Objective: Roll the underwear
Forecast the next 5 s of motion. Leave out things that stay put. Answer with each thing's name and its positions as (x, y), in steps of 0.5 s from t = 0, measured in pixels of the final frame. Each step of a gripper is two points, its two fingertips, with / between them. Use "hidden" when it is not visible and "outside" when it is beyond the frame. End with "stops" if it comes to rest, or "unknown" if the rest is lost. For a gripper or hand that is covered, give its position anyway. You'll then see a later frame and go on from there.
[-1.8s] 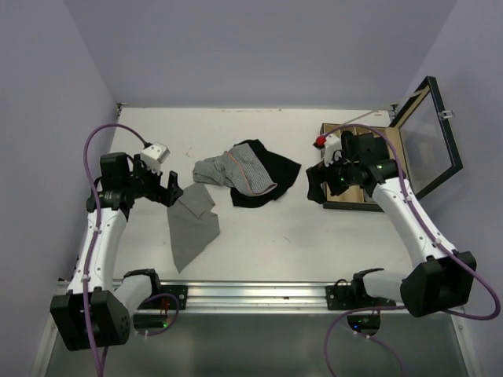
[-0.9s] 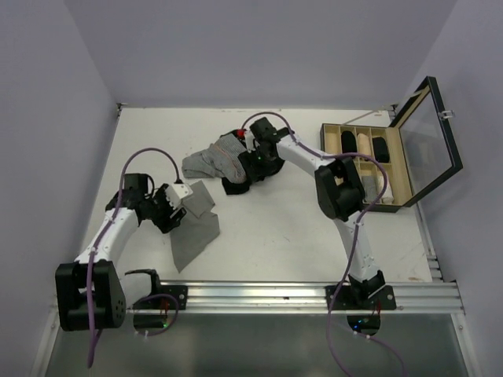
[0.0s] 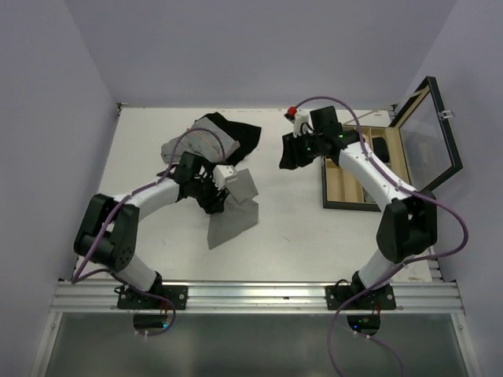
plain grey underwear: (233, 210) (234, 212) (239, 219) (243, 223) (241, 214) (225, 209) (224, 209) (223, 210) (222, 212) (222, 220) (222, 222)
robot's left gripper: (217, 198)/(223, 209) (222, 211)/(227, 226) (242, 227)/(244, 231) (255, 232)/(255, 232) (202, 205)/(202, 205) (190, 196)/(193, 205) (215, 193)/(218, 202) (236, 199)/(238, 208) (228, 215)/(228, 215) (208, 251)/(205, 260) (205, 225)/(204, 235)
robot's right gripper: (280, 167)/(286, 164) (271, 199)/(276, 197) (281, 182)/(287, 180) (281, 185)/(297, 174) (279, 193)/(291, 181) (256, 202)/(260, 197) (246, 193)/(249, 191) (246, 194)/(248, 193) (248, 194)/(249, 193) (251, 196)/(251, 196) (256, 198)/(259, 195)

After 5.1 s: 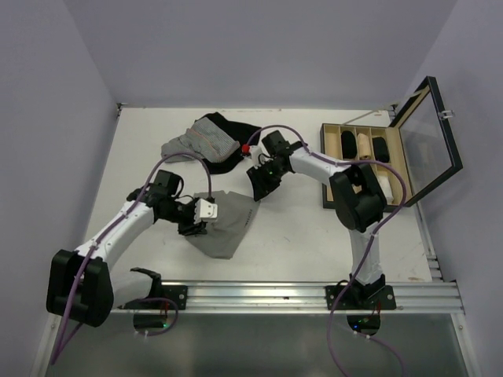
plain grey underwear: (222, 222) (222, 222) (228, 228) (254, 229) (255, 229) (253, 227) (246, 215) (248, 219) (254, 225) stops
robot's left gripper: (208, 222)/(207, 232) (204, 208)/(205, 215) (219, 233)/(218, 236) (247, 200)/(250, 209) (237, 189)/(242, 196) (244, 195)/(247, 198) (229, 189)/(229, 189) (240, 206)/(240, 206) (226, 194)/(229, 199) (234, 198)/(237, 204) (245, 201)/(245, 202)
robot's right gripper: (256, 200)/(260, 196) (237, 179)/(239, 178) (269, 187)/(272, 185) (296, 202)/(300, 202) (284, 226)/(290, 223) (284, 239)/(287, 237) (276, 209)/(276, 209) (280, 217)/(280, 217) (286, 217)/(286, 217) stops

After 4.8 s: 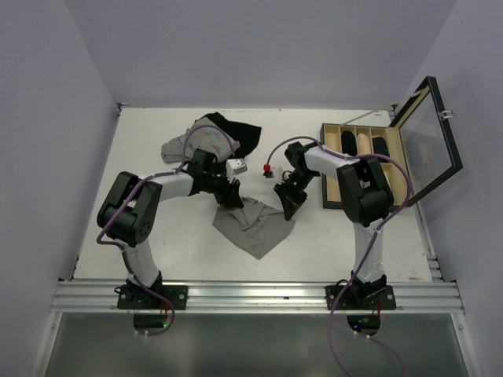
plain grey underwear: (254, 225) (256, 223) (258, 222) (259, 222) (261, 224) (261, 224) (254, 221) (249, 221) (259, 239) (262, 240) (263, 240)
robot's left gripper: (241, 200)/(244, 205) (238, 193)/(238, 193) (213, 176)/(215, 178) (232, 203)/(235, 210) (238, 198)/(241, 206) (248, 203)/(250, 212) (245, 205)/(245, 205) (215, 210)/(215, 210) (209, 222)/(210, 231) (240, 213)/(243, 222) (243, 214)/(248, 221)
robot's right gripper: (287, 219)/(287, 219) (289, 218)/(289, 218) (285, 203)/(285, 203) (296, 227)/(296, 227) (298, 228)/(298, 228) (297, 228)/(297, 228) (298, 228)/(298, 228) (292, 223)/(292, 223) (292, 241)/(292, 241) (294, 239)/(294, 239) (296, 236)/(296, 236)

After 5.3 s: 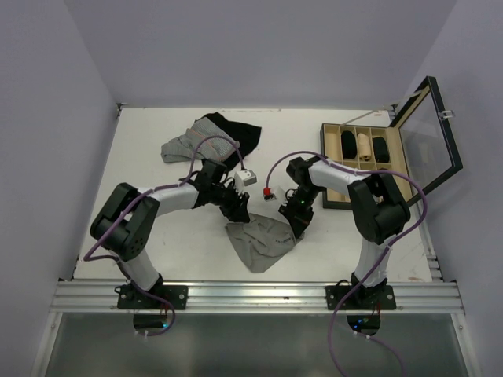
plain grey underwear: (263, 240) (263, 240) (263, 240) (261, 235) (255, 206) (244, 187) (246, 225) (256, 245) (255, 238) stops
robot's left gripper: (245, 213)/(250, 220) (246, 220)/(250, 226) (247, 224)/(251, 229) (246, 221)/(246, 221) (224, 179)/(224, 179) (198, 155)/(198, 155) (199, 192)/(199, 193) (205, 206)/(206, 207) (213, 208)/(216, 217) (212, 222)/(215, 229) (212, 209)/(214, 217)
robot's right gripper: (297, 236)/(297, 236) (302, 228)/(305, 223) (299, 229)/(301, 223) (301, 235)/(301, 235) (296, 205)/(296, 205) (296, 179)/(296, 179) (293, 201)/(293, 201) (274, 208)/(274, 207) (288, 197)/(292, 193) (283, 218)/(286, 216) (288, 229)/(288, 229)

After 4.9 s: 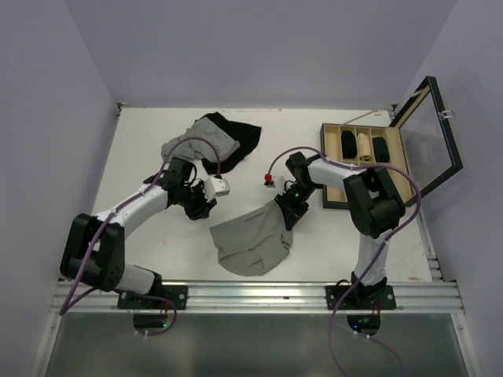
plain grey underwear: (253, 240) (249, 236) (248, 229) (249, 225) (249, 225) (249, 225) (252, 224) (253, 225) (255, 225) stops
robot's left gripper: (206, 209)/(209, 217) (218, 225)/(219, 230) (199, 195)/(203, 201) (202, 189)/(206, 198) (200, 206)/(211, 227) (206, 206)/(217, 229) (207, 205)/(218, 228) (207, 205)/(218, 227) (205, 204)/(217, 226) stops
robot's right gripper: (287, 229)/(287, 229) (287, 229)/(287, 229) (287, 222)/(287, 221) (280, 215)/(283, 212) (289, 226)/(291, 223) (289, 223)/(289, 223) (292, 221)/(295, 218) (287, 218)/(288, 217) (292, 221)/(293, 221) (302, 225)/(302, 225) (304, 219)/(305, 218)

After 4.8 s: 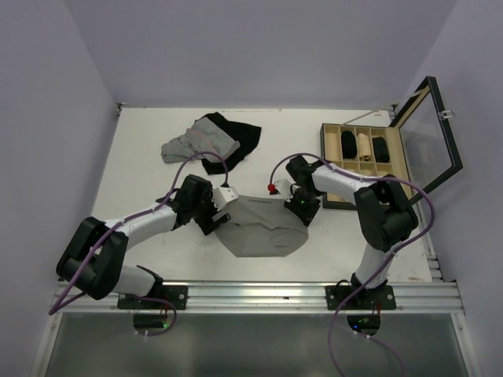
plain grey underwear: (260, 226) (252, 223) (248, 221) (248, 221) (249, 222) (252, 222) (255, 223) (258, 221) (260, 219) (257, 221) (254, 223)
robot's left gripper: (204, 203)/(216, 225) (195, 195)/(207, 217) (221, 191)/(229, 218) (245, 218)/(245, 246) (256, 229)/(253, 257) (254, 241)/(248, 269) (218, 192)/(227, 217) (206, 198)/(217, 221) (205, 197)/(217, 220) (216, 190)/(226, 216) (252, 218)/(253, 246)
robot's right gripper: (306, 224)/(306, 224) (285, 199)/(286, 198) (282, 209)/(283, 208) (274, 211)/(276, 210) (278, 211)/(279, 210) (281, 211)/(281, 210) (285, 199)/(287, 197) (298, 211)/(299, 209) (301, 209)/(303, 207) (284, 204)/(286, 201) (278, 212)/(280, 210)

